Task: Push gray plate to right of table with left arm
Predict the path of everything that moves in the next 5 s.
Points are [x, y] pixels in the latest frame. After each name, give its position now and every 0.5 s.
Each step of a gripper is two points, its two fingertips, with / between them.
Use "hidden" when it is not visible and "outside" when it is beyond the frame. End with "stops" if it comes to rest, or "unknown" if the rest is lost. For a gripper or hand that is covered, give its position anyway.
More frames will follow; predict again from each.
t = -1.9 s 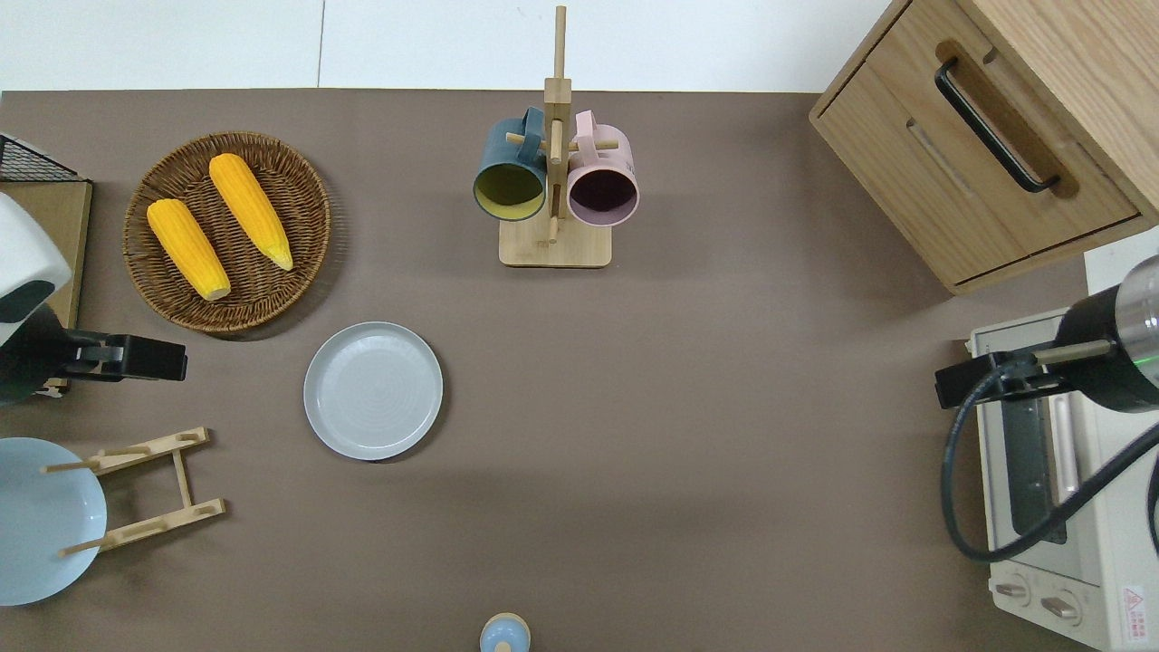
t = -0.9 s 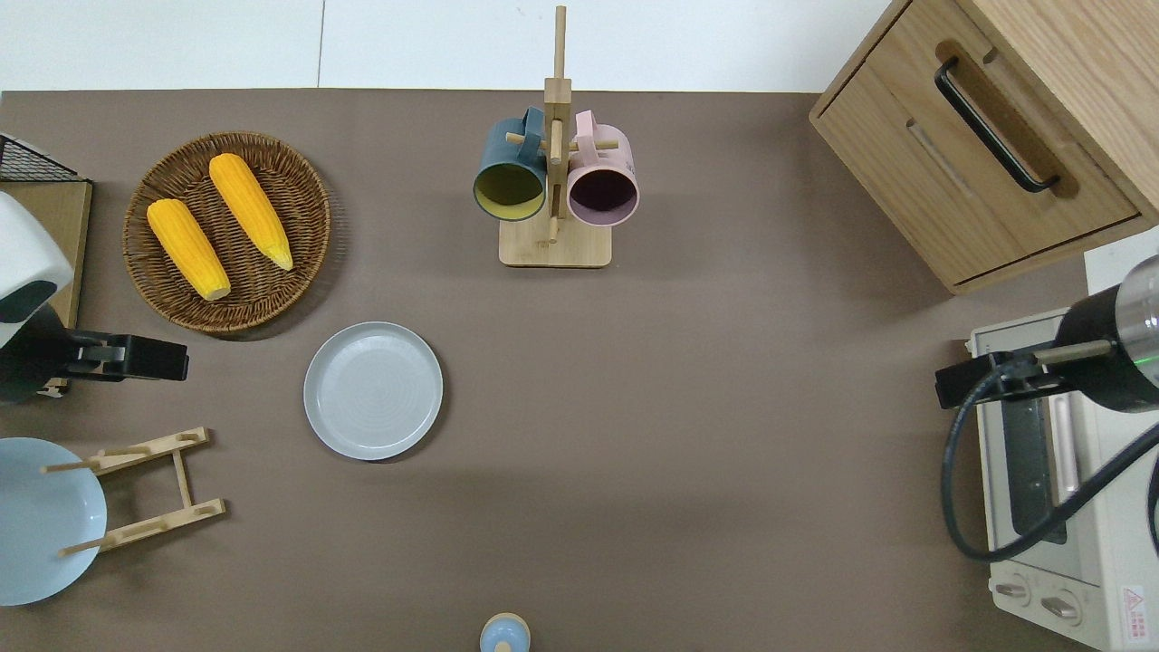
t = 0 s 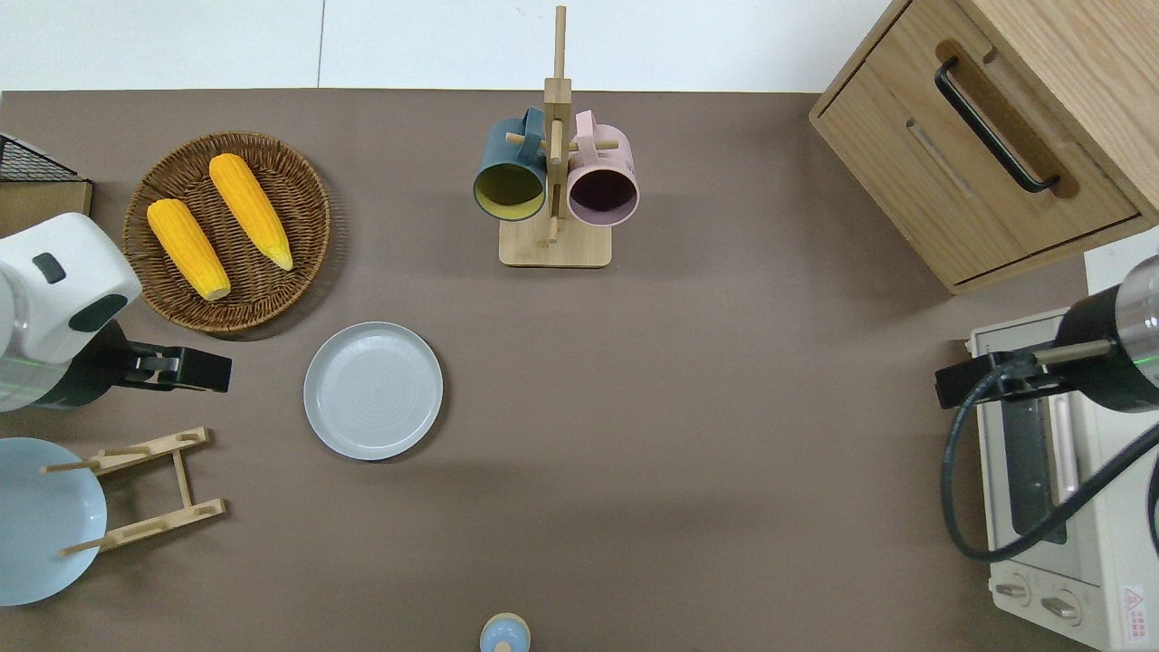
robot's left gripper: [217, 381]/[122, 377] [238, 381]/[148, 376] [262, 381]/[178, 377] [278, 383]/[198, 380] [290, 387]/[213, 384] [301, 392]/[229, 390] [315, 394]/[246, 396] [328, 395]/[263, 397] [333, 396]/[269, 399] [336, 396]/[273, 399] [327, 397]/[290, 399]

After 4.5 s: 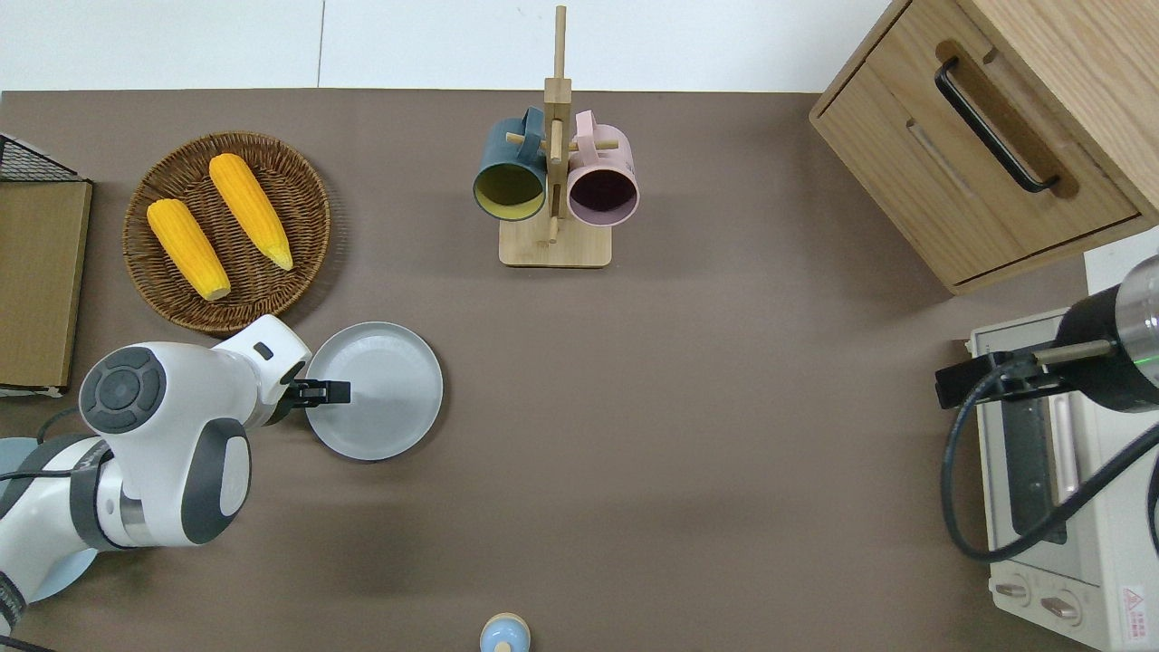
gray plate: [373, 391] [372, 391] [372, 391] [381, 390] [415, 390] [440, 392] [480, 396] [530, 404] [576, 408] [612, 413] [656, 418]
robot's left gripper: [337, 396]/[274, 399] [325, 396]/[291, 398] [309, 395]/[307, 395] [313, 395]/[312, 395] [354, 398]/[354, 398] [379, 400]/[379, 400] [412, 402]/[412, 402] [460, 410]/[459, 410] [512, 416]/[512, 416] [562, 423]/[561, 423] [609, 429]/[608, 430]

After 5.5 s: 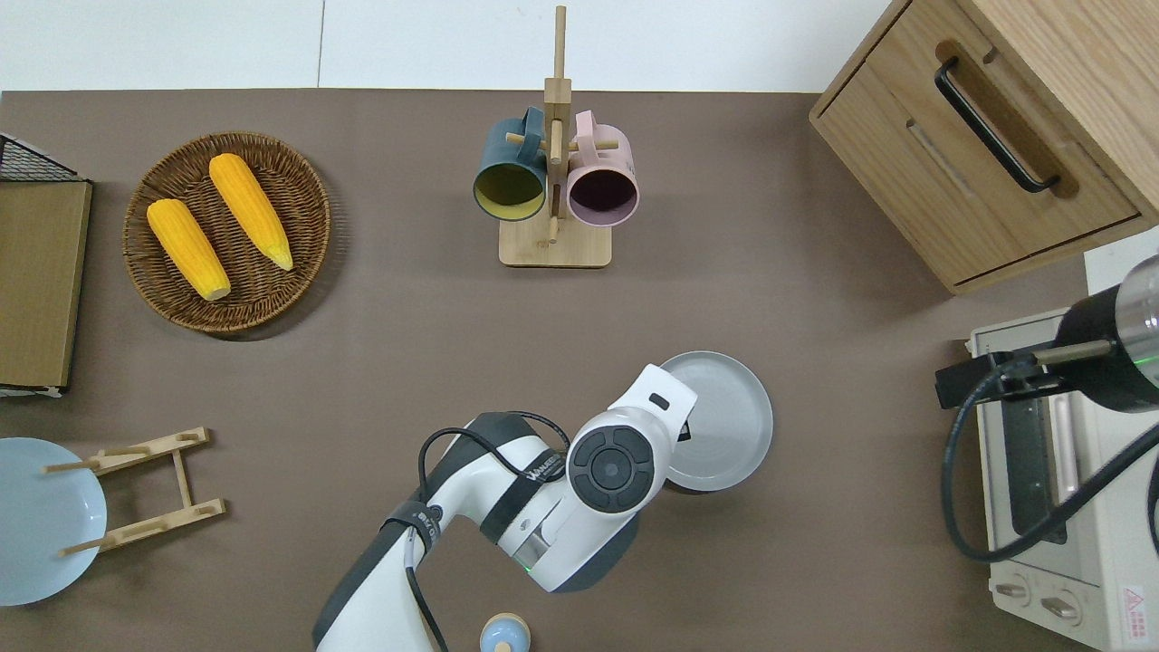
gray plate: [704, 422] [730, 427] stops
robot's left gripper: [653, 436]/[652, 436] [667, 438]/[666, 438] [685, 435]/[662, 439] [706, 428]/[643, 439] [695, 419]/[633, 431] [655, 404]/[591, 412] [596, 398]/[528, 400] [513, 389]/[442, 386] [426, 385]/[352, 377] [345, 381]/[268, 373] [247, 377]/[158, 365]

